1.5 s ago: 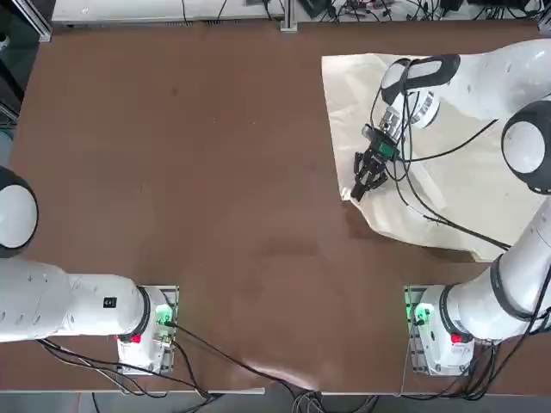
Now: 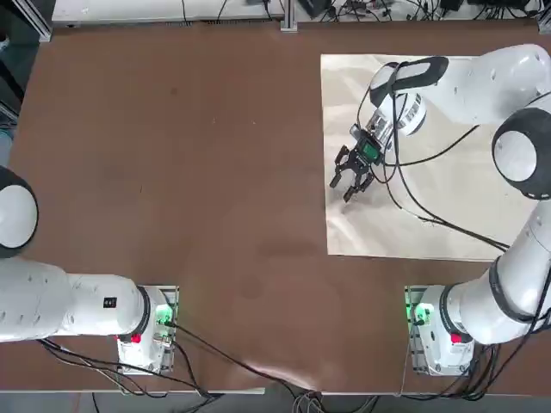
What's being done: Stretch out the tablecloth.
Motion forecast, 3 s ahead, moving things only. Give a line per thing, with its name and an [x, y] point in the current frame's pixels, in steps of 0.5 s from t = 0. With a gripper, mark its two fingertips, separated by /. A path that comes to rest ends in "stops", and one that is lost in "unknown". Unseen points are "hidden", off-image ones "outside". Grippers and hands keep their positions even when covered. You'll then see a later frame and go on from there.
right gripper: [331, 187]/[346, 201] [335, 163]/[351, 179] [359, 108]/[377, 122] [391, 61]/[412, 71] outside outside outside

